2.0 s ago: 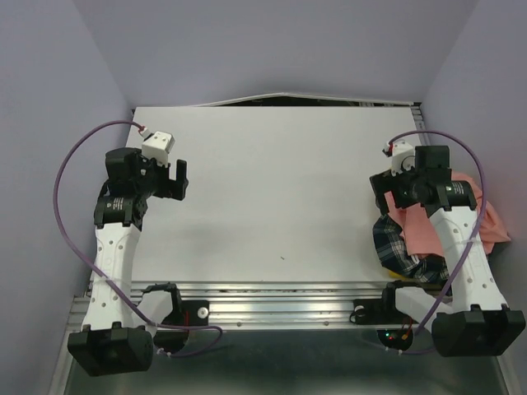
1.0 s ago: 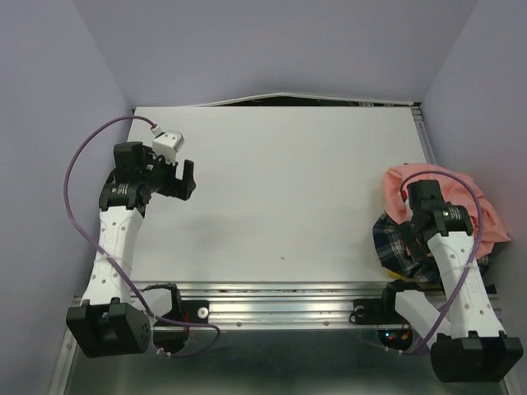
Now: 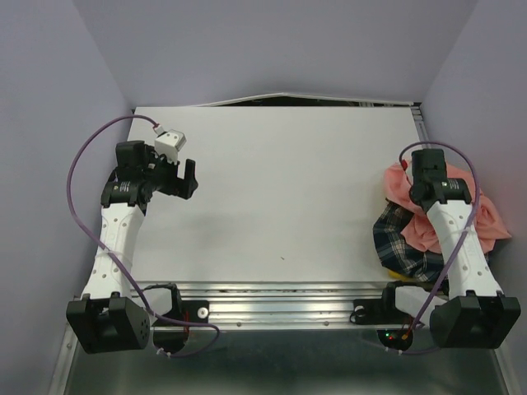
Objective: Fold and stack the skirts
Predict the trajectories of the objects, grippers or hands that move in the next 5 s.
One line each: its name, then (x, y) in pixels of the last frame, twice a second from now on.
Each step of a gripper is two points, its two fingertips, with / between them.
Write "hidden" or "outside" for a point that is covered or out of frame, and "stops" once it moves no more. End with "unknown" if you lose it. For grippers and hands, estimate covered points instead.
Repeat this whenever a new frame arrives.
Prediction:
pink pleated skirt: (445, 207) (413, 157) (347, 139) (273, 190) (275, 197) (278, 197) (277, 197) (277, 192) stops
robot's left gripper: (172, 174)/(197, 184) (174, 160)/(198, 169) (163, 143)/(188, 149) (174, 166)/(195, 180) (216, 206)/(226, 227) (277, 216)/(278, 244) (289, 241)/(289, 248) (281, 203)/(283, 208) (289, 227)/(290, 234) (291, 230)/(292, 245) (294, 233)/(295, 238)
robot's right gripper: (454, 211)/(454, 211) (456, 91)/(456, 91) (372, 59)/(372, 59) (284, 186)/(297, 178) (307, 217)/(317, 207) (322, 224)/(335, 217) (316, 219)/(321, 216) (313, 213)/(313, 213) stops

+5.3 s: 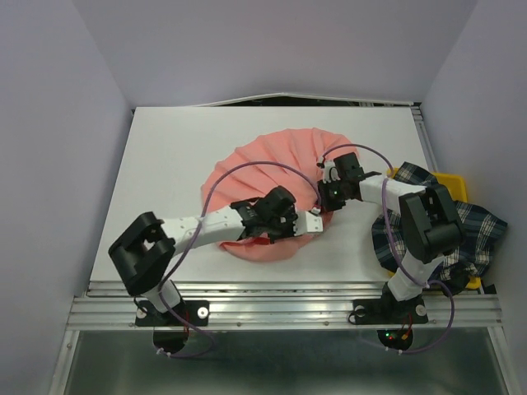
pink pleated skirt: (276, 190) (273, 187) (270, 183) (270, 187) (269, 189) (266, 187) (263, 185) stops
robot's left gripper: (289, 234)/(289, 234) (263, 216)/(263, 216) (250, 200)/(252, 203) (252, 196)/(256, 204) (255, 200)/(262, 216) (259, 209)/(264, 227) (263, 212)/(264, 228) (270, 210)/(273, 230) (275, 225)/(273, 243) (271, 219)/(271, 233) (276, 219)/(277, 220)
robot's right gripper: (315, 212)/(315, 212) (318, 212)/(318, 212) (307, 194)/(307, 194) (303, 189)/(303, 189) (300, 189)/(300, 189) (297, 193)/(297, 193) stops

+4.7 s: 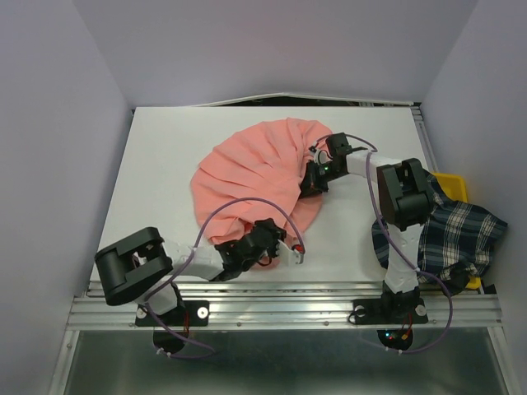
pink pleated skirt: (260, 184) (262, 187) (253, 188) (248, 189) (248, 190) (248, 191) (248, 190) (247, 189) (247, 188) (247, 187) (248, 180)
robot's left gripper: (273, 219)/(272, 228) (274, 209)/(274, 210) (220, 166)/(221, 166) (205, 173)/(206, 173) (207, 173)/(207, 173) (207, 173)/(207, 173) (207, 173)/(207, 173) (207, 171)/(207, 171) (206, 171)/(207, 171) (206, 171)/(207, 171) (192, 148)/(193, 148)
robot's right gripper: (295, 197)/(295, 197) (297, 193)/(301, 195) (303, 164)/(317, 163) (295, 175)/(304, 159) (271, 182)/(272, 160) (268, 199)/(266, 176) (271, 179)/(274, 158) (266, 196)/(266, 180) (258, 201)/(259, 186) (261, 180)/(262, 179) (289, 124)/(289, 124)

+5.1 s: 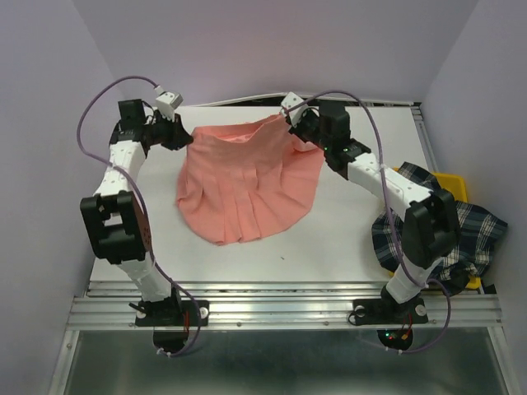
pink pleated skirt: (248, 179) (249, 151) (256, 158) (258, 173) (242, 122) (244, 136) (250, 178) (247, 194) (243, 204) (239, 216) (243, 220)
robot's left gripper: (191, 139)/(192, 139) (177, 103)/(178, 104) (178, 125)/(179, 126) (199, 127)/(200, 127) (180, 54)/(181, 55) (199, 155)/(200, 156) (202, 223)/(202, 226) (188, 195)/(196, 209) (191, 195)/(201, 198) (214, 161)/(223, 165) (214, 142)/(227, 149)
robot's right gripper: (292, 117)/(292, 117) (307, 79)/(307, 79) (332, 91)/(332, 91) (304, 110)/(304, 110) (305, 49)/(305, 49) (297, 157)/(297, 157) (300, 223)/(299, 216) (293, 205)/(297, 187) (297, 186)/(302, 178) (275, 236)/(278, 228) (272, 204)/(278, 198)

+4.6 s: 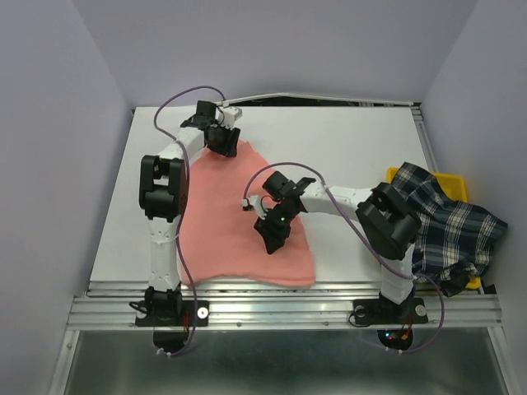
pink pleated skirt: (239, 219) (245, 221) (252, 223) (260, 229) (263, 230) (263, 230) (265, 224) (268, 211) (265, 200) (258, 198) (255, 216)
robot's left gripper: (225, 150)/(235, 154) (207, 151)/(220, 158) (209, 188)/(218, 194) (252, 200)/(258, 209) (235, 155)/(243, 166) (219, 166)/(228, 175) (219, 174)/(222, 178) (222, 162)/(222, 162) (214, 139)/(214, 139) (205, 163)/(205, 163) (207, 221)/(207, 221)
robot's right gripper: (268, 252)/(271, 245) (266, 200)/(272, 193) (276, 203)/(280, 197) (301, 223)/(307, 213) (294, 152)/(302, 134) (292, 168)/(296, 150) (291, 155)/(292, 150) (289, 131)/(289, 131) (291, 106)/(291, 106) (290, 148)/(290, 148) (297, 212)/(297, 212)

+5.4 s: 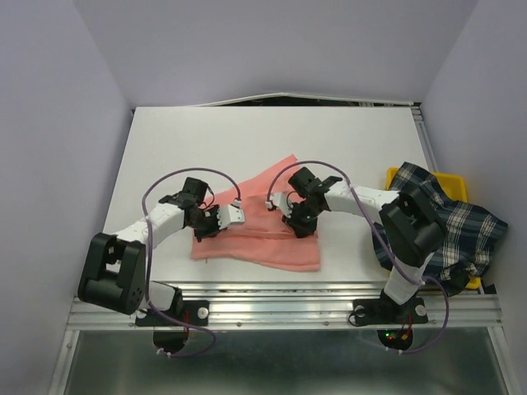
pink pleated skirt: (260, 221) (257, 199) (254, 180) (249, 169) (250, 167) (254, 167) (255, 169) (258, 172) stops
robot's left gripper: (215, 235)/(215, 235) (220, 209)/(220, 209) (224, 210)/(224, 210) (229, 203)/(229, 203) (242, 200)/(242, 200) (247, 201)/(247, 201) (247, 198)/(247, 198) (259, 203)/(259, 203) stops
robot's right gripper: (299, 236)/(299, 236) (289, 165)/(289, 165) (311, 154)/(325, 147) (295, 186)/(304, 186) (291, 156)/(301, 158) (271, 201)/(280, 206) (267, 214)/(269, 215) (267, 215)/(267, 215) (276, 219)/(281, 221) (274, 217)/(275, 217) (267, 228)/(267, 228)

